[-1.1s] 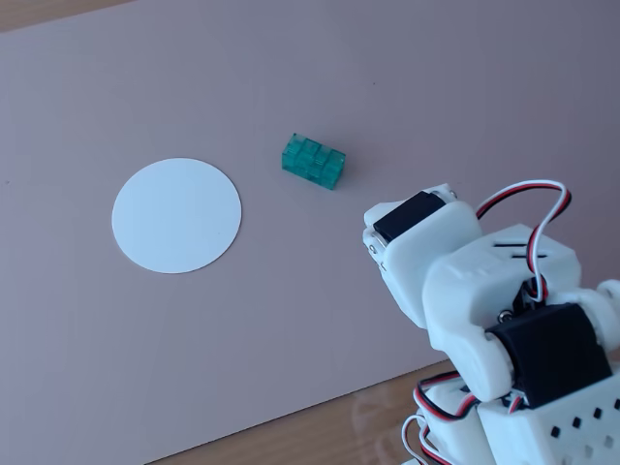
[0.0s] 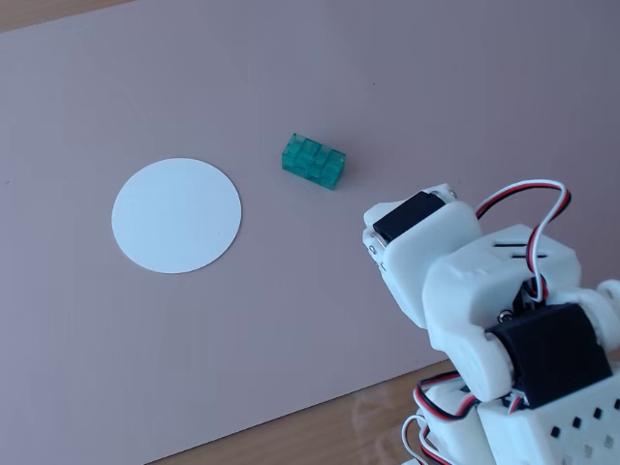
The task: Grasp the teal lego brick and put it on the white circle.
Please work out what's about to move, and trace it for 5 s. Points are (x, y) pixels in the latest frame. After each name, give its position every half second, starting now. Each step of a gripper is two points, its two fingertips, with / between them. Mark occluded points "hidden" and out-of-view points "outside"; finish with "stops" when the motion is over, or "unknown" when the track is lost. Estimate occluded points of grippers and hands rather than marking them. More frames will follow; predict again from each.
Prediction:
teal lego brick: (313, 161) (313, 161) (313, 161) (313, 161) (313, 164) (312, 167) (314, 167) (288, 119) (217, 83) (176, 147) (184, 188)
gripper: (377, 226)/(377, 226) (379, 225)/(379, 225) (379, 225)/(379, 225) (349, 165)/(349, 165) (332, 133)/(331, 117) (320, 190)/(317, 124) (327, 192)/(326, 177) (333, 104)/(331, 83) (226, 73)/(215, 51) (199, 179)/(186, 169) (197, 201)/(131, 156)

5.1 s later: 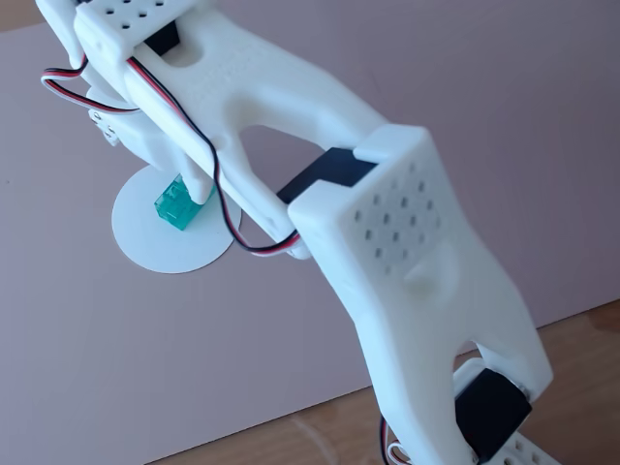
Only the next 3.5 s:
gripper: (197, 199)/(129, 152) (198, 113)/(175, 88) (386, 79)/(383, 72) (444, 136)/(444, 136) (416, 185)/(416, 185) (395, 218)/(395, 218) (397, 227)/(397, 227) (397, 227)/(397, 227)

